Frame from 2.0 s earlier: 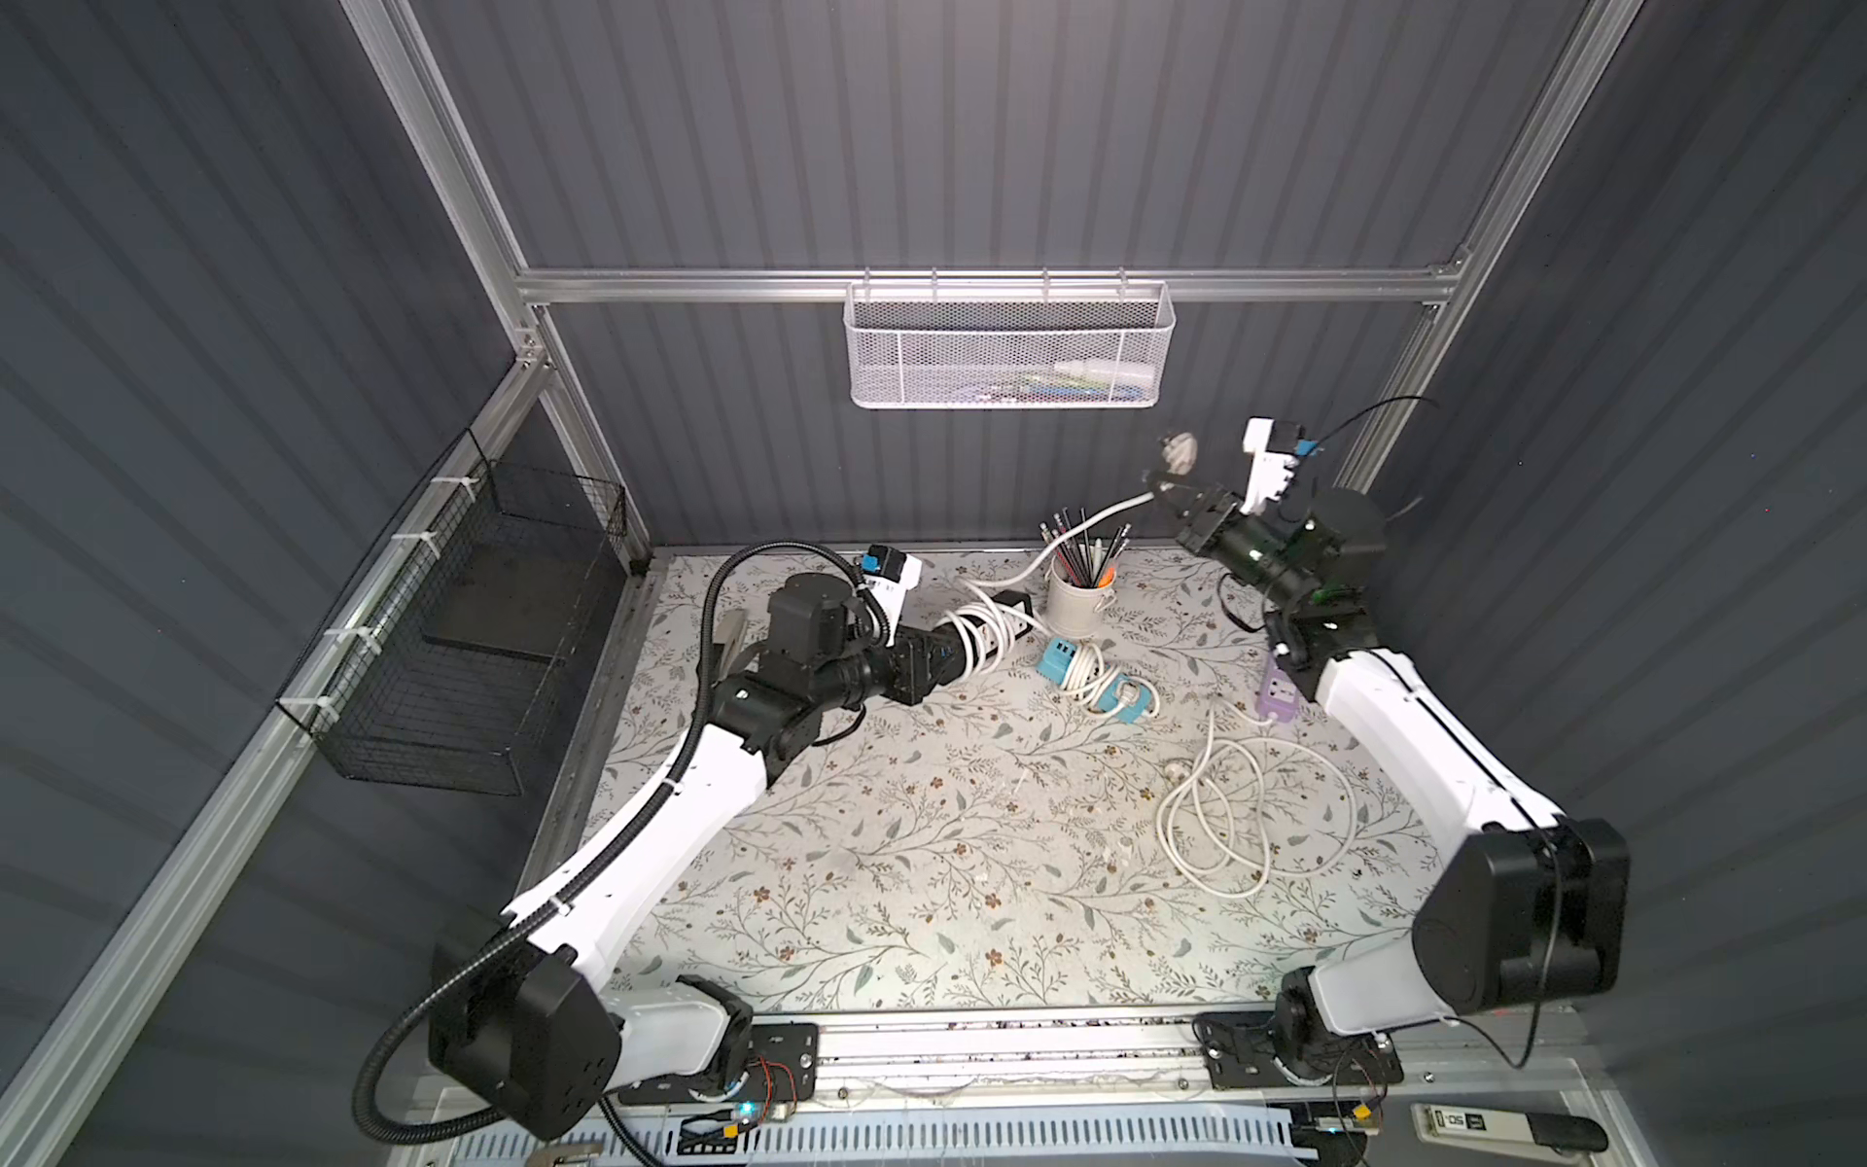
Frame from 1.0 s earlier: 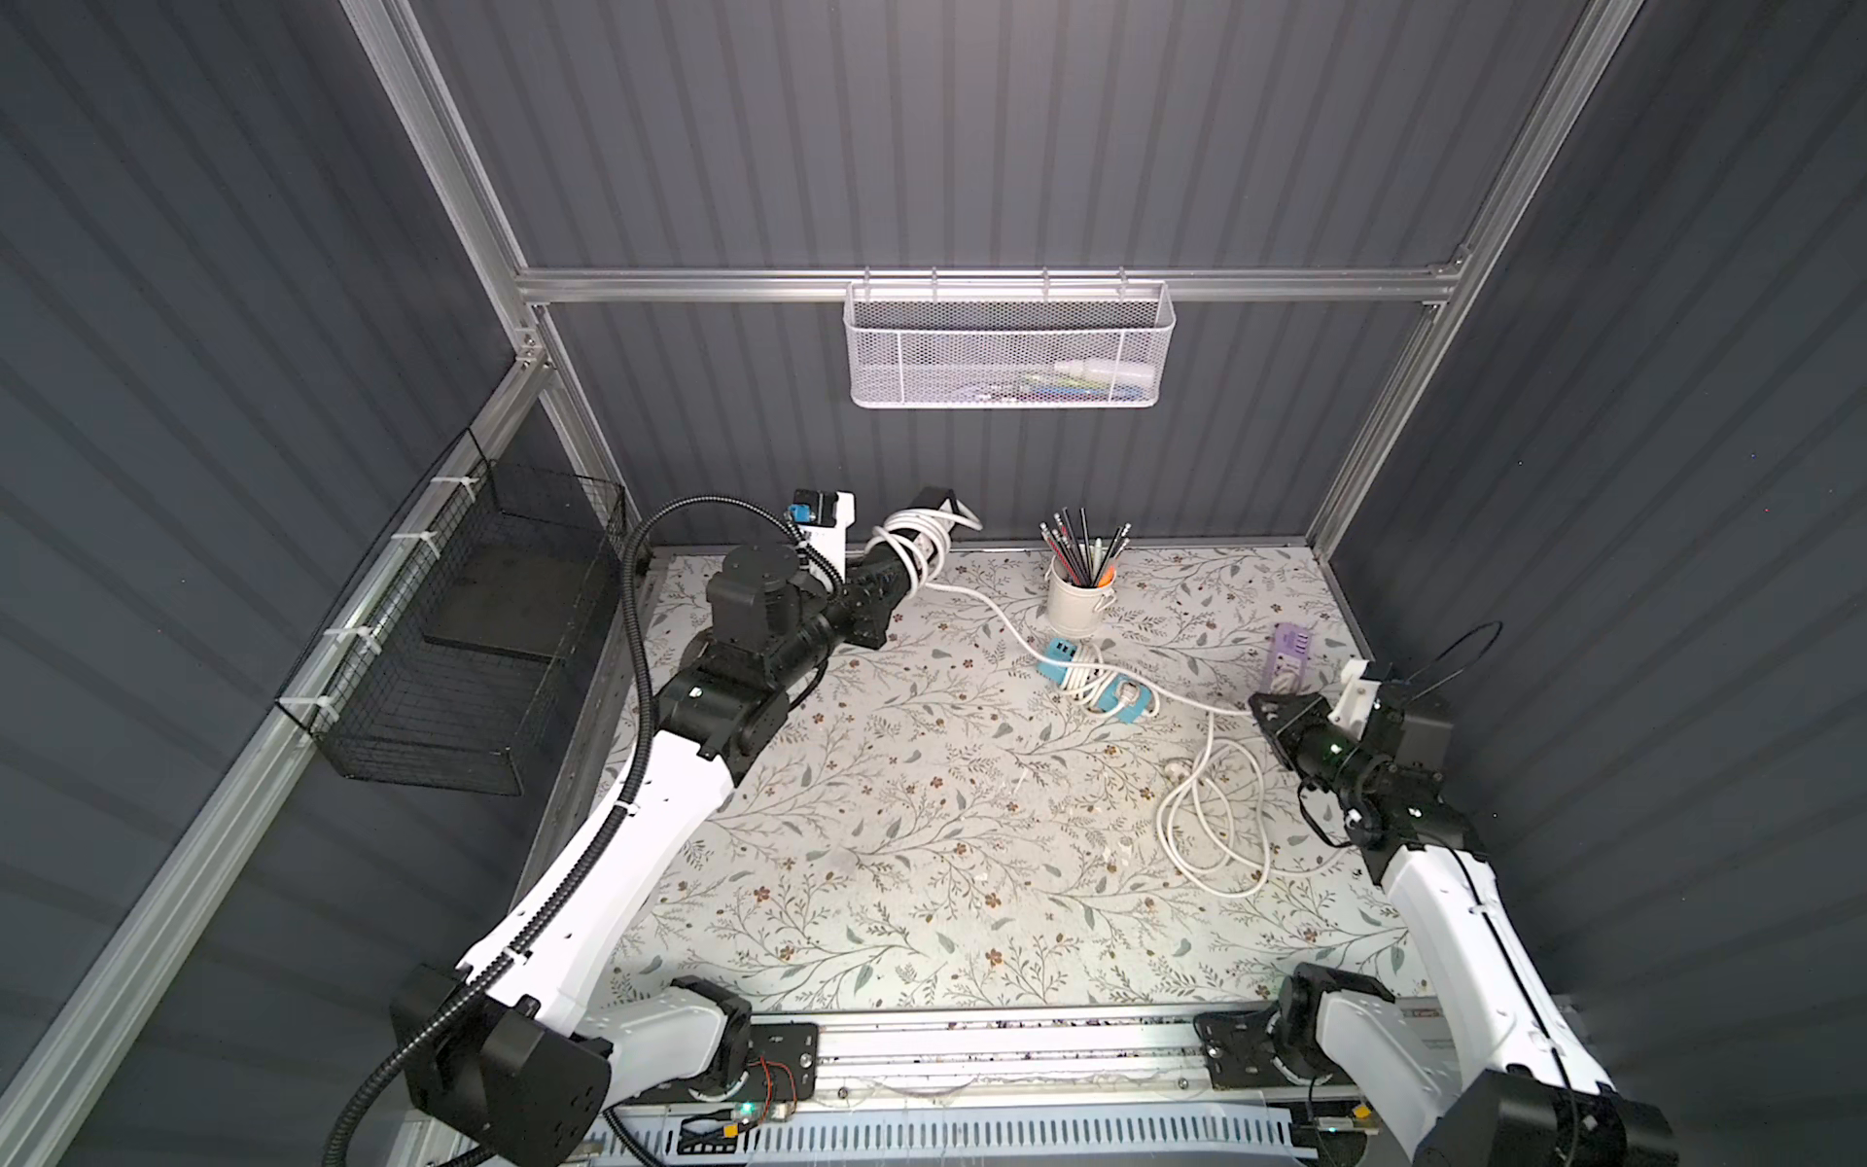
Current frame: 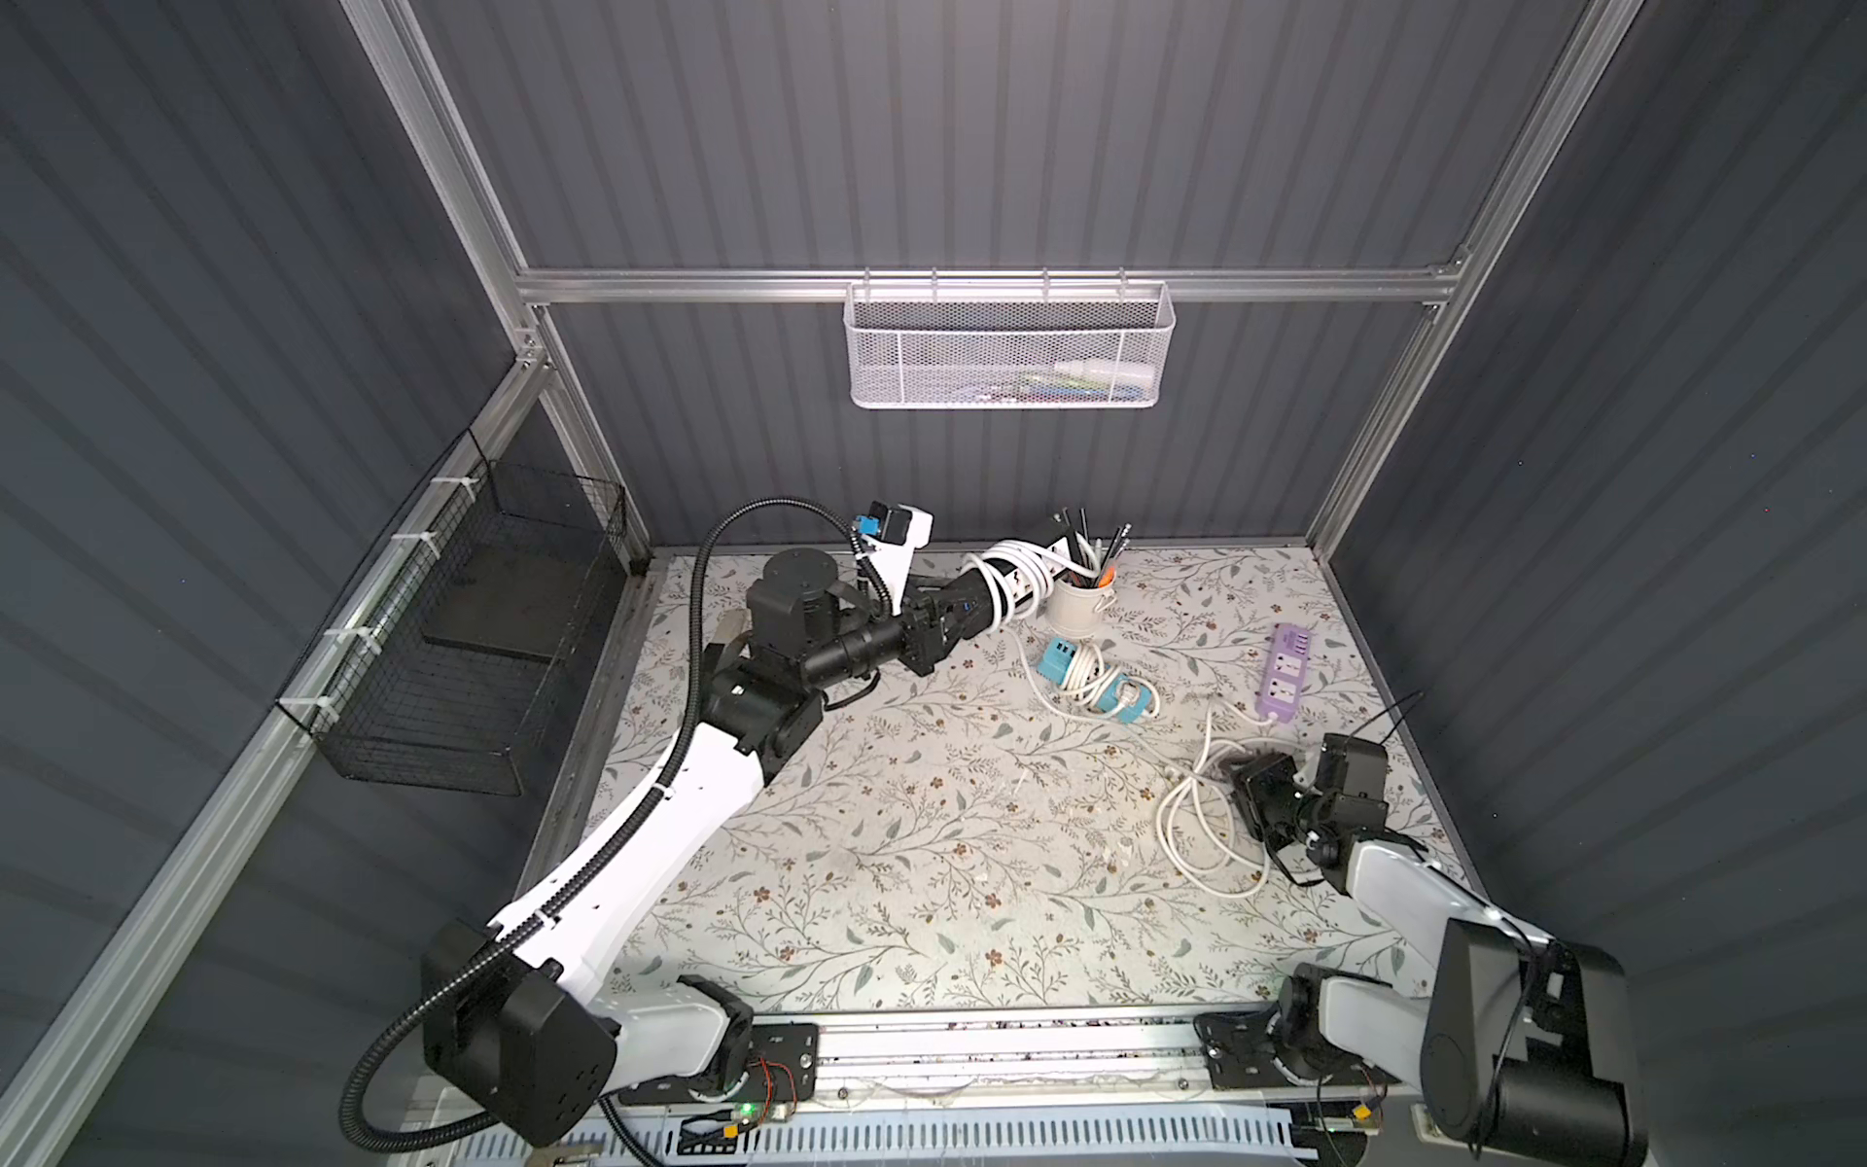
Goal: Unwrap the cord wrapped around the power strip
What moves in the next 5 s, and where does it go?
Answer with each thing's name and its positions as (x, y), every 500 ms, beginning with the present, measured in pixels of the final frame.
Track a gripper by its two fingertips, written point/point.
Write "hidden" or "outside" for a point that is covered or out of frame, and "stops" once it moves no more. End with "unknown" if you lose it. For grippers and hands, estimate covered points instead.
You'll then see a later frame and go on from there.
black power strip: (1004, 589) (1004, 591) (1004, 592) (1004, 592) (1004, 592) (1004, 592) (998, 593) (990, 575) (1006, 555) (1029, 643) (985, 650)
white power cord with plug: (1047, 630) (1047, 632) (1047, 633) (1047, 633) (1046, 631) (1049, 629) (1065, 614) (1073, 598) (1076, 597) (1106, 637) (1124, 627)
robot's left gripper: (968, 586)/(986, 596) (975, 590)/(992, 600) (975, 590)/(992, 600) (976, 592)/(993, 602) (976, 592)/(993, 602) (976, 591)/(993, 602) (976, 596)/(993, 606) (949, 575)/(970, 582) (983, 546)/(1001, 555) (998, 661)/(1012, 668) (949, 652)/(969, 657)
robot's right gripper: (1225, 764)/(1235, 792) (1232, 695)/(1262, 748) (1099, 646)/(1132, 645) (1015, 648)/(1032, 628) (995, 660)/(999, 654) (1021, 637)/(1023, 636) (1099, 536)/(1101, 535) (1145, 612)/(1147, 611) (1102, 653)/(1103, 653) (1110, 560)/(1112, 560) (1227, 555)/(1229, 555)

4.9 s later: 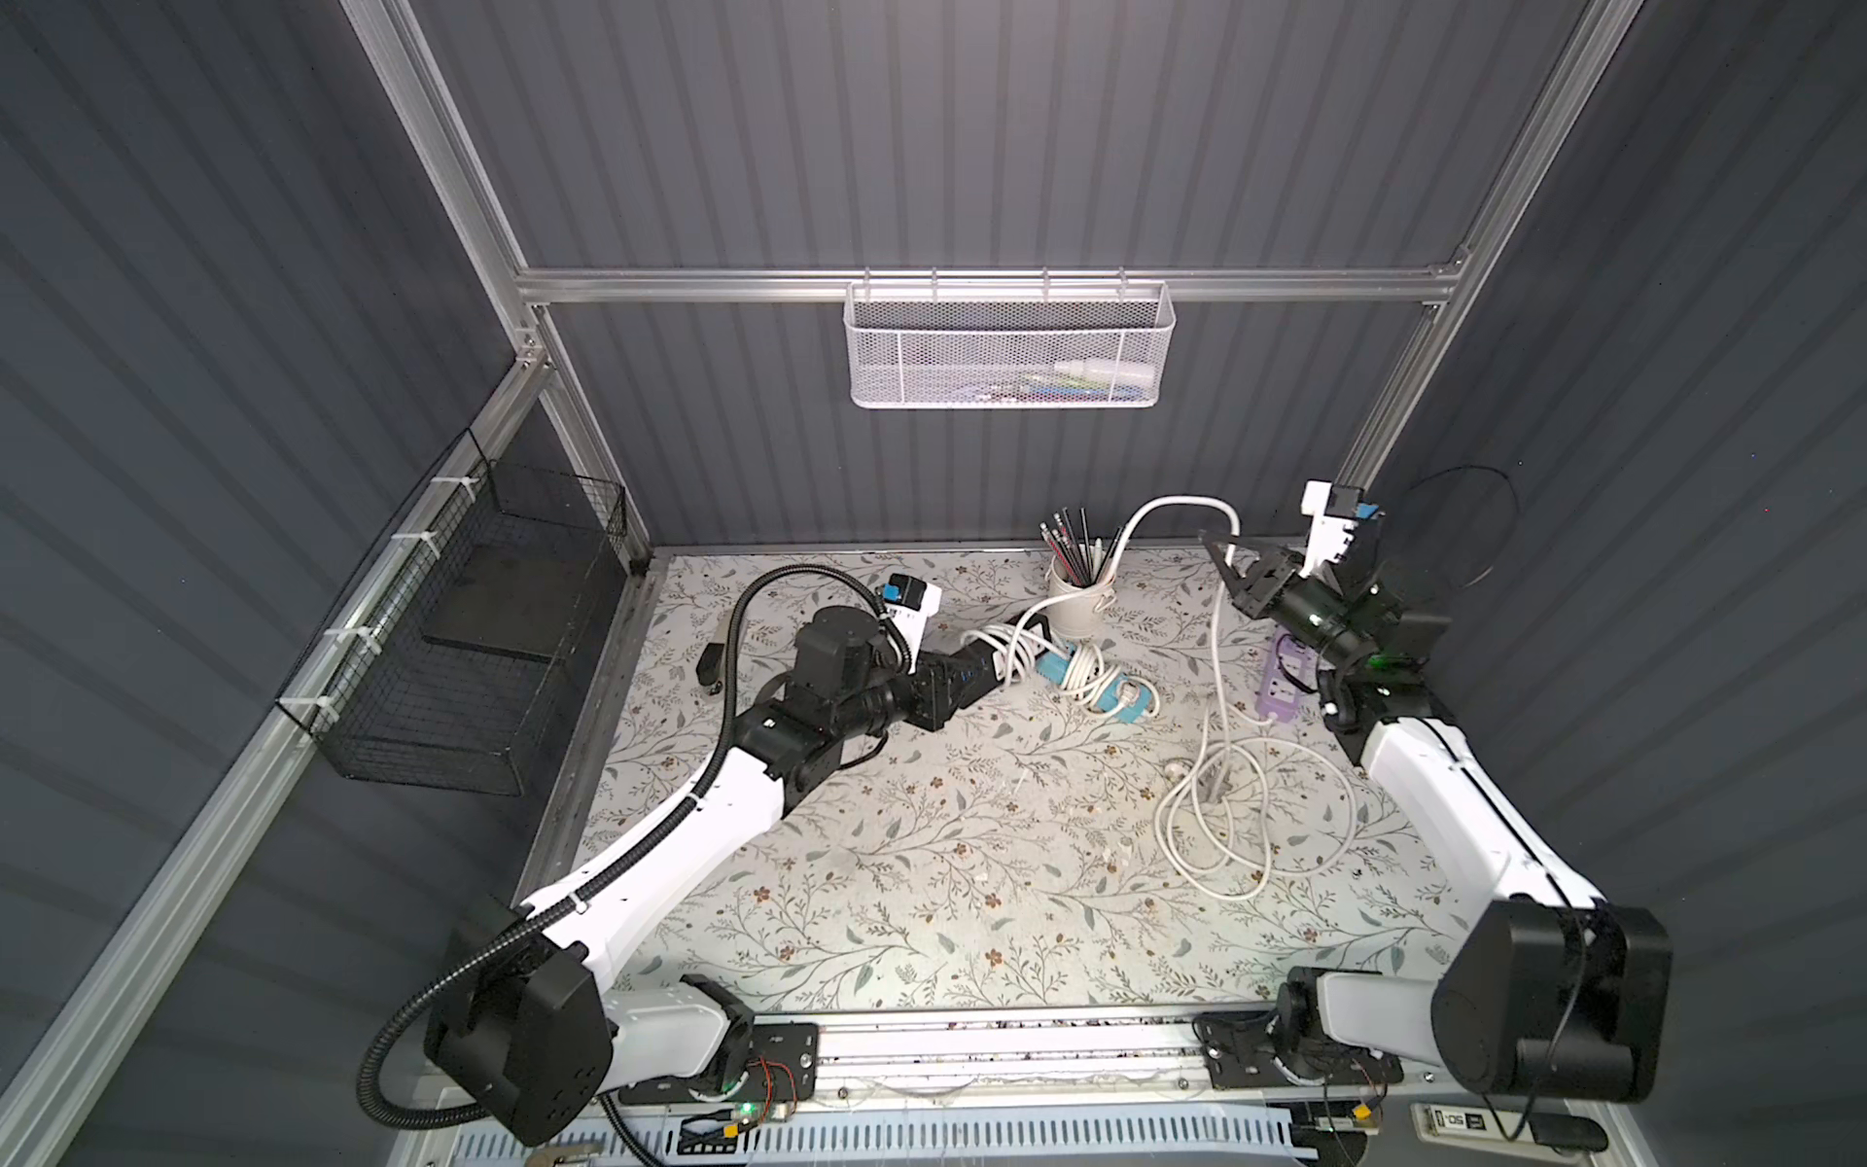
black power strip: (989, 659) (967, 610) (956, 583) (963, 585) (973, 582) (993, 577) (1004, 578) (1006, 579) (1006, 578) (1006, 604) (990, 613)
robot's left gripper: (960, 664)/(979, 670) (924, 588)/(947, 593) (934, 585)/(957, 590) (943, 589)/(965, 596) (955, 579)/(977, 586) (972, 569)/(993, 576) (980, 580)/(1000, 587) (985, 580)/(1004, 587) (985, 579)/(1004, 586) (985, 607)/(1004, 612) (966, 615)/(986, 619)
robot's right gripper: (1206, 537)/(1208, 537) (1269, 649)/(1272, 652) (1243, 719)/(1246, 722) (1247, 701)/(1257, 711) (1233, 639)/(1282, 673) (1105, 612)/(1139, 607) (1049, 618)/(1073, 603) (1033, 608)/(1049, 596) (1043, 604)/(1044, 603) (1078, 557)/(1079, 556) (1141, 543)/(1143, 542)

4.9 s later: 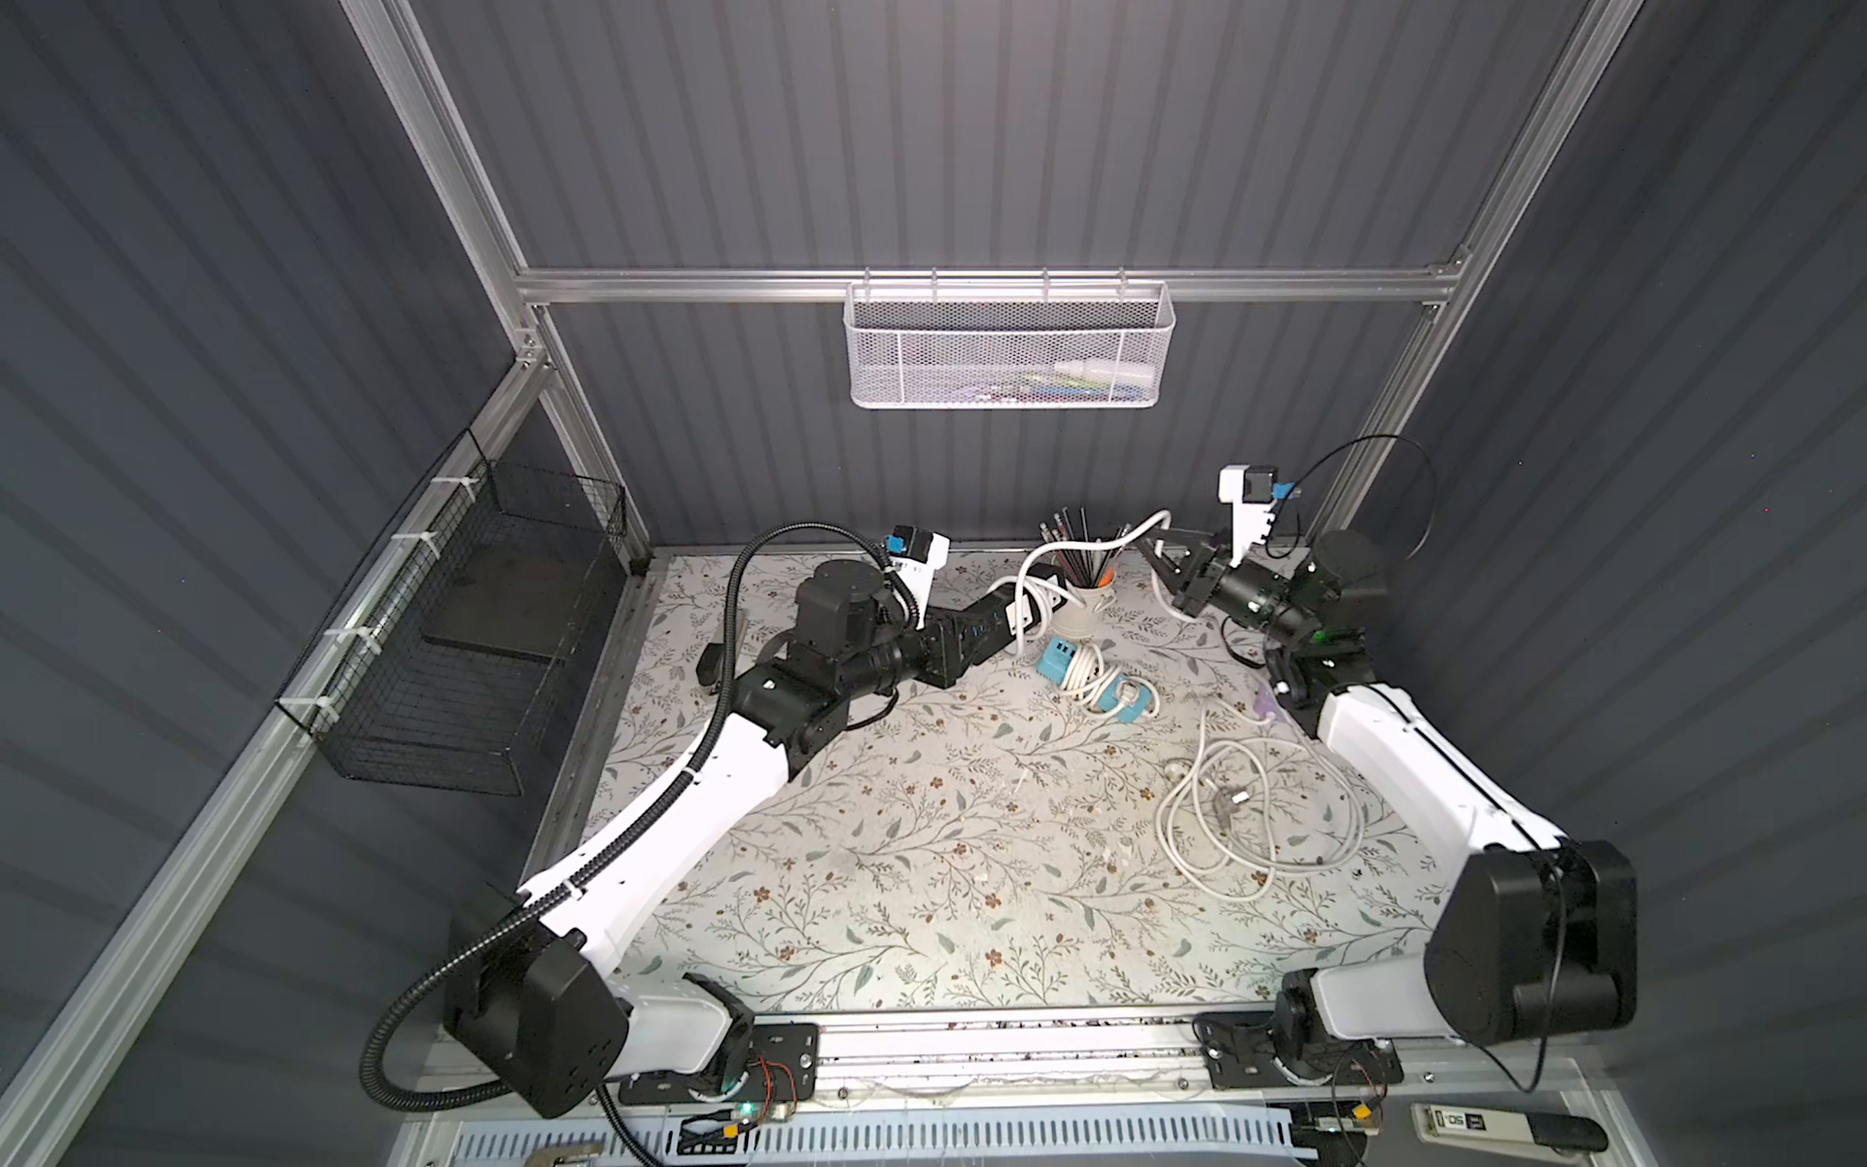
black power strip: (995, 619) (971, 592) (1004, 581) (1031, 588) (1027, 656) (964, 634) (902, 568) (864, 522) (835, 501) (826, 501) (845, 511)
white power cord with plug: (1152, 642) (1135, 656) (1146, 665) (1159, 669) (1181, 658) (1181, 661) (1145, 652) (1115, 642) (1097, 642) (1091, 645) (1098, 660)
robot's left gripper: (972, 619)/(991, 624) (956, 589)/(977, 594) (963, 565)/(985, 571) (1007, 585)/(1023, 592) (998, 658)/(1014, 663) (946, 647)/(967, 651) (866, 557)/(892, 560) (862, 536)/(888, 538) (807, 513)/(836, 515) stops
robot's right gripper: (1133, 533)/(1134, 532) (1140, 620)/(1142, 619) (1101, 675)/(1103, 675) (1083, 613)/(1085, 614) (1141, 520)/(1144, 520) (1222, 538)/(1224, 539) (1194, 639)/(1196, 640) (1165, 701)/(1167, 703) (1149, 711)/(1151, 713) (1155, 726)/(1157, 728) (1158, 719)/(1167, 728)

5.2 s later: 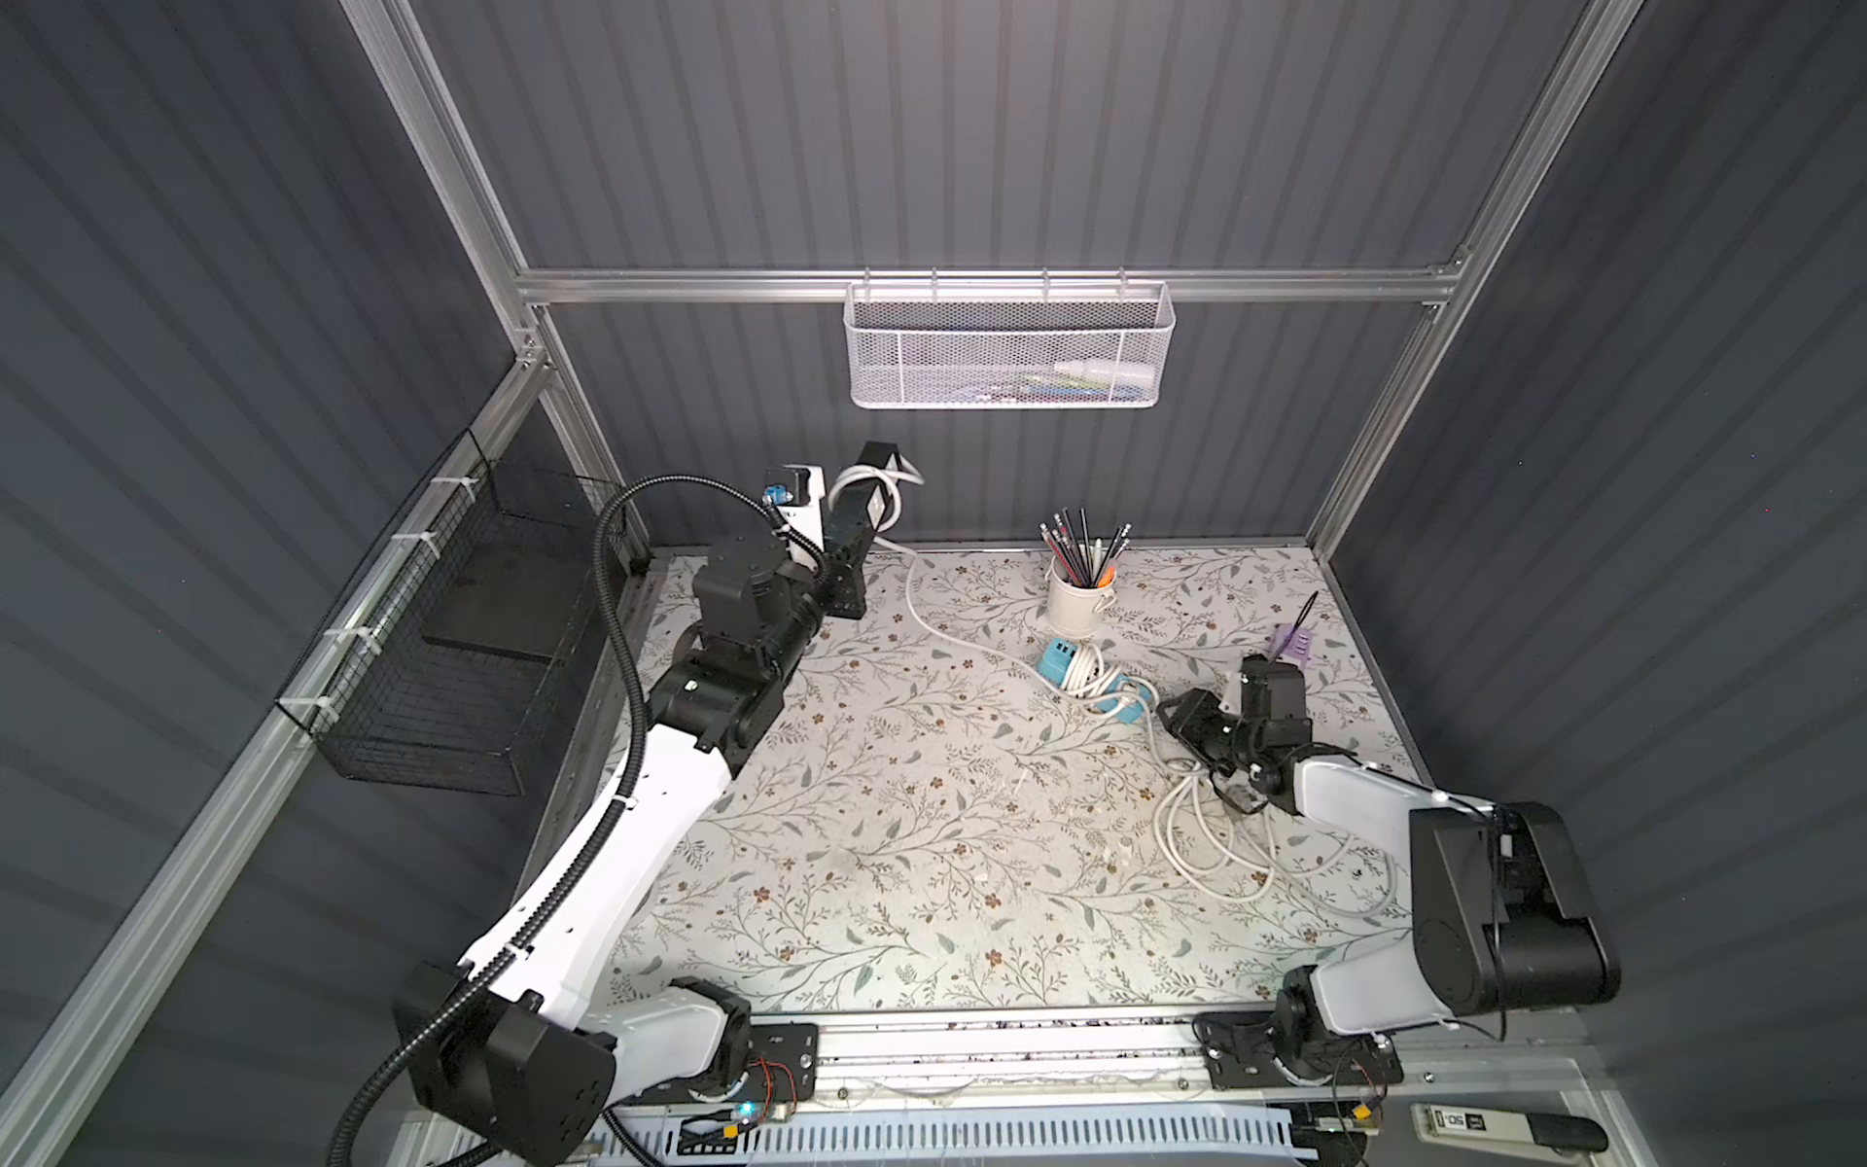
black power strip: (858, 516) (896, 522) (918, 519) (931, 516) (933, 516) (939, 516) (961, 554) (987, 612) (984, 588) (971, 489) (989, 581)
white power cord with plug: (1103, 668) (1114, 674) (1121, 677) (1123, 677) (1123, 677) (1123, 677) (1138, 675) (1158, 671) (1165, 671) (1162, 671) (1173, 689)
robot's left gripper: (833, 526)/(860, 528) (870, 529)/(894, 534) (889, 530)/(912, 536) (898, 526)/(920, 531) (903, 528)/(924, 533) (905, 529)/(926, 534) (919, 557)/(939, 561) (980, 633)/(996, 639) (944, 602)/(965, 607) (921, 477)/(944, 481) (960, 588)/(975, 593)
robot's right gripper: (1160, 708)/(1181, 727) (1129, 638)/(1177, 656) (1056, 590)/(1091, 586) (979, 580)/(1012, 554) (940, 542)/(976, 513) (957, 530)/(959, 529) (1019, 488)/(1021, 486) (1093, 430)/(1095, 429) (1163, 474)/(1165, 474) (1147, 624)/(1149, 625) (1104, 552)/(1107, 553)

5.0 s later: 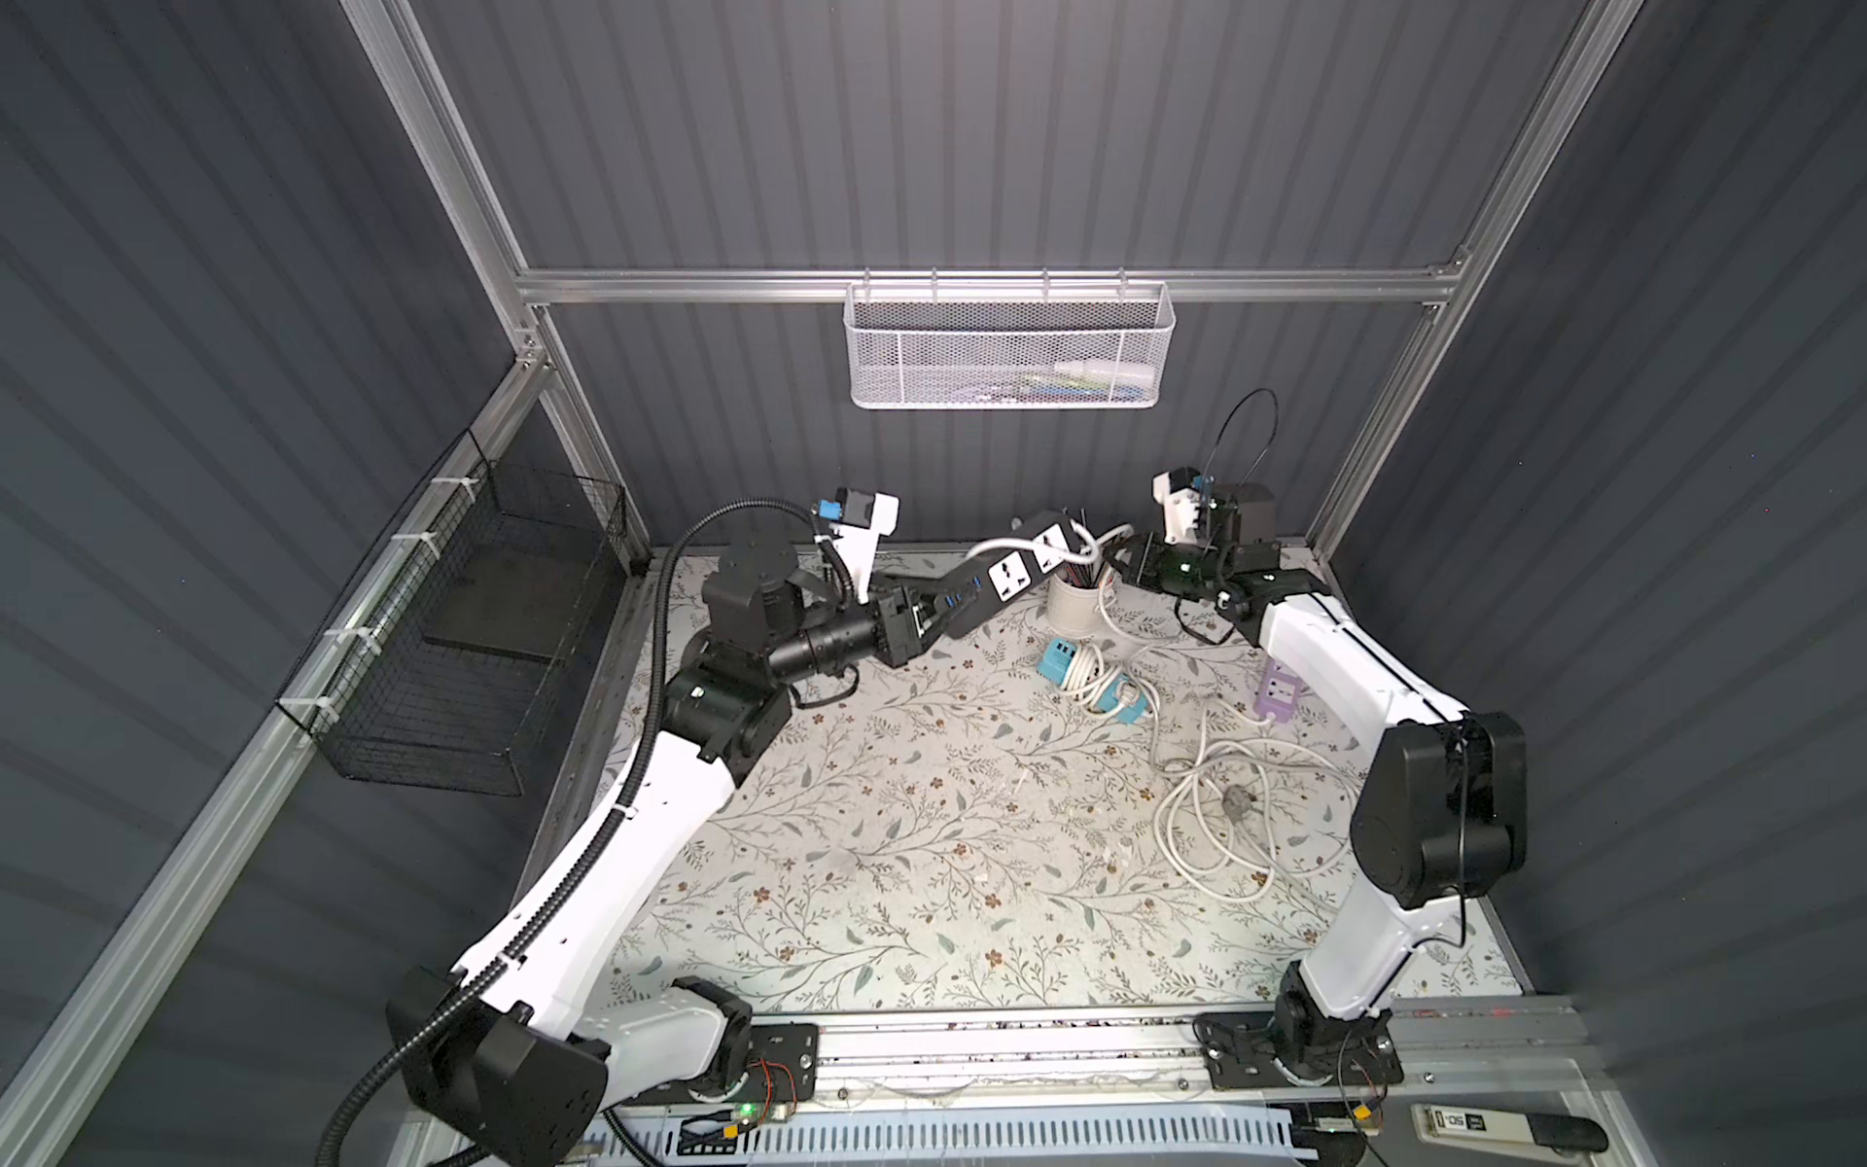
black power strip: (989, 581) (966, 700) (893, 595) (869, 543) (884, 516) (916, 522) (933, 525) (945, 537) (953, 550) (966, 561) (975, 575)
white power cord with plug: (1173, 689) (1190, 674) (1225, 659) (1190, 683) (1178, 703) (1181, 709) (1184, 712) (1190, 719) (1195, 734) (1198, 745) (1202, 751)
robot's left gripper: (960, 588)/(975, 593) (936, 704)/(953, 706) (865, 609)/(889, 609) (830, 542)/(856, 542) (854, 529)/(878, 531) (886, 535)/(907, 537) (904, 538)/(924, 541) (915, 543)/(934, 545) (924, 556)/(943, 558) (929, 566)/(948, 568) (935, 580)/(953, 583)
robot's right gripper: (1104, 552)/(1107, 553) (1150, 478)/(1153, 479) (1273, 531)/(1276, 533) (1260, 690)/(1263, 693) (1235, 765)/(1237, 768) (1228, 780)/(1230, 783) (1217, 750)/(1237, 772) (1212, 650)/(1274, 677) (1092, 599)/(1147, 551) (1013, 618)/(1049, 542) (992, 609)/(1027, 529)

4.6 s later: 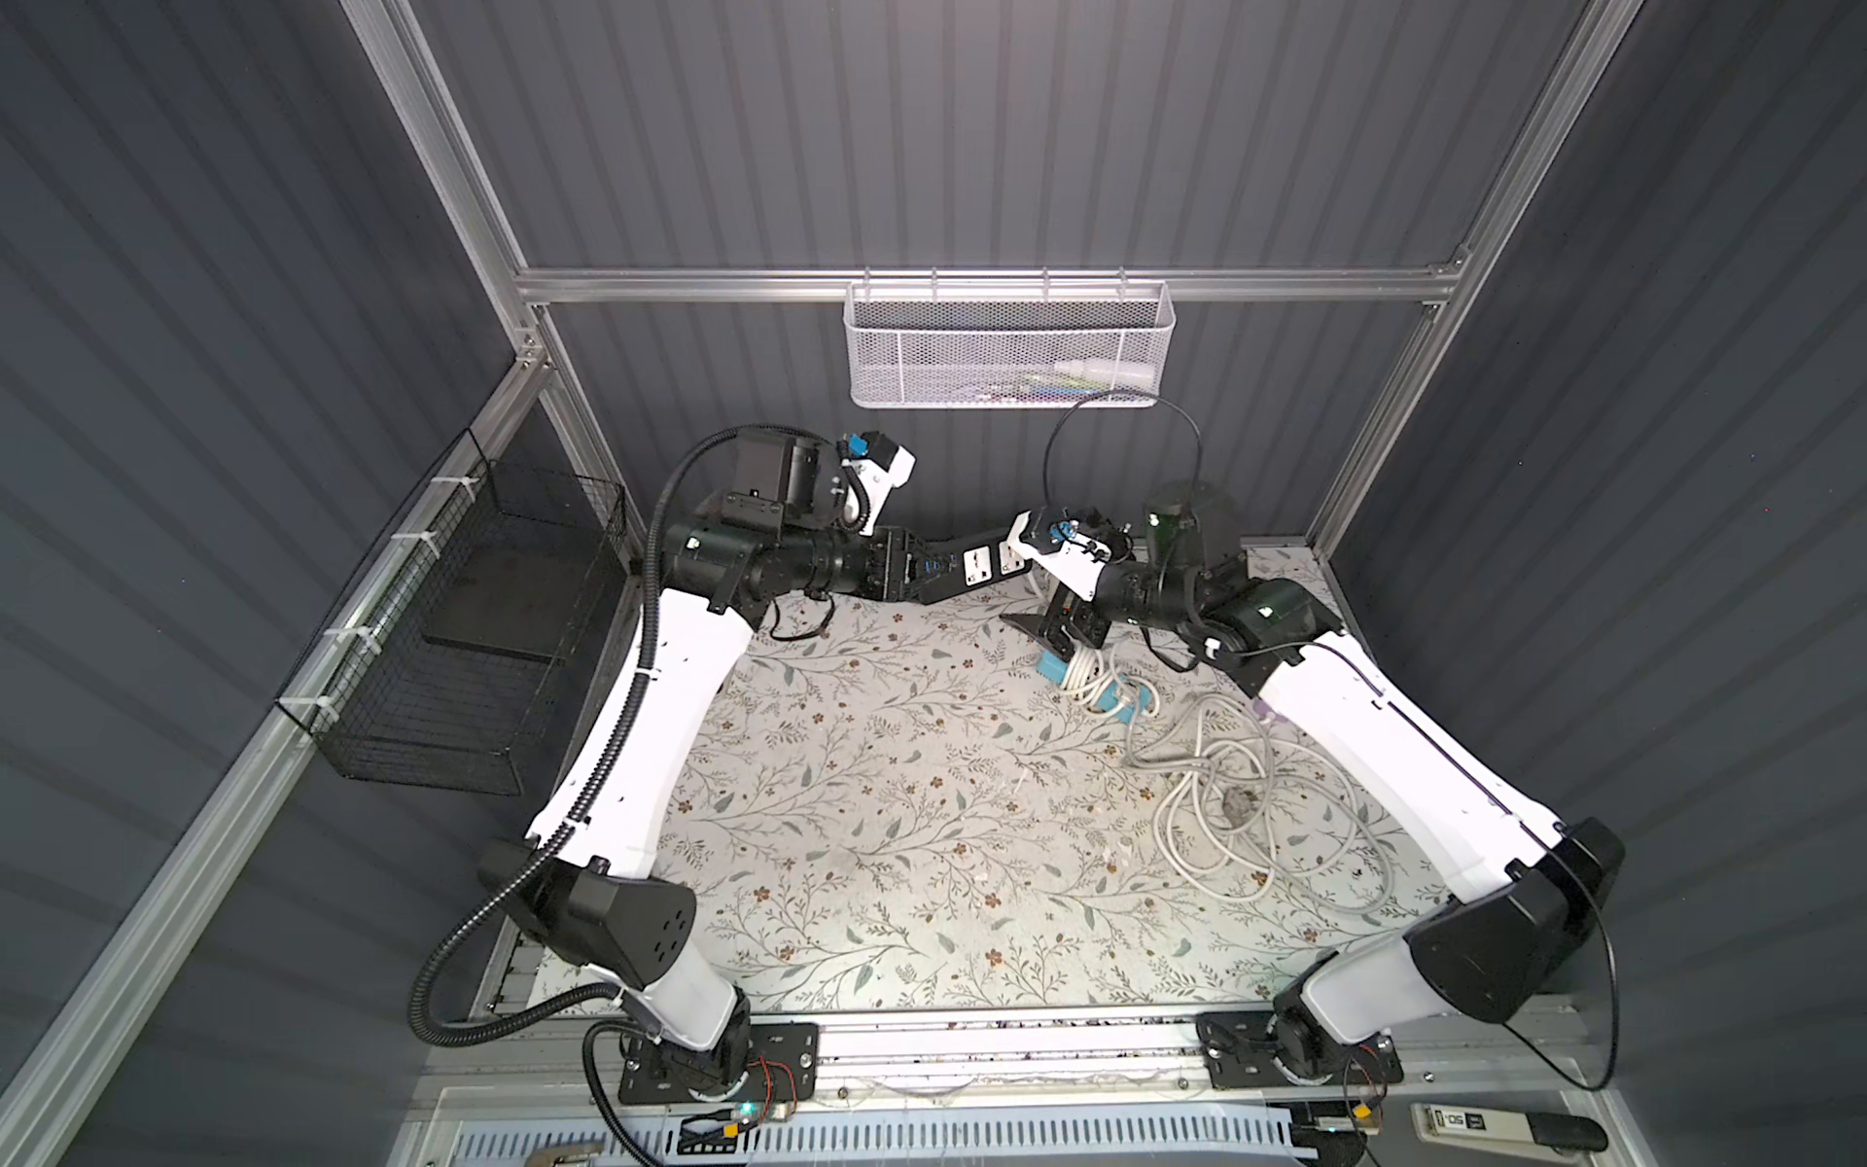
black power strip: (969, 563) (977, 578) (986, 589) (998, 587) (1045, 572) (1179, 575) (1228, 599) (1227, 617) (1223, 630) stops
white power cord with plug: (1199, 747) (1202, 752) (1206, 757) (1210, 763) (1215, 764) (1236, 770) stops
robot's left gripper: (930, 566)/(949, 569) (938, 582)/(956, 585) (946, 582)/(963, 585) (948, 568)/(966, 570) (876, 492)/(950, 510) (848, 500)/(927, 514) (848, 511)/(926, 526) (845, 517)/(923, 532) (848, 522)/(926, 538) (856, 541)/(931, 556) (858, 542)/(932, 557)
robot's right gripper: (1004, 617)/(1039, 539) (989, 610)/(1023, 529) (985, 614)/(1005, 558) (988, 626)/(1003, 585) (1021, 616)/(1044, 584) (1184, 593)/(1220, 592) (1204, 629)/(1237, 640) (1206, 649)/(1239, 659) (1204, 660)/(1236, 670) (1199, 667)/(1233, 679) (1191, 644)/(1252, 665)

